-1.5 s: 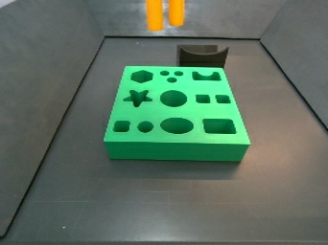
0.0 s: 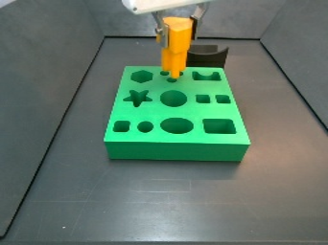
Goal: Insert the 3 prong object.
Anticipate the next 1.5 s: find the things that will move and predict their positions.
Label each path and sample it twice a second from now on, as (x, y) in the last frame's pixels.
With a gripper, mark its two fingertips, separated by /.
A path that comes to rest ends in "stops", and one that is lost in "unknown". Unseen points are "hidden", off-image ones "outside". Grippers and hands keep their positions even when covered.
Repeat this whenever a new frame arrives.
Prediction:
orange three-prong peg: (175, 45) (175, 49) (174, 59) (175, 69)
robot gripper: (164, 47)/(193, 39) (163, 51)/(192, 44) (162, 61)/(191, 55) (163, 71)/(191, 65)

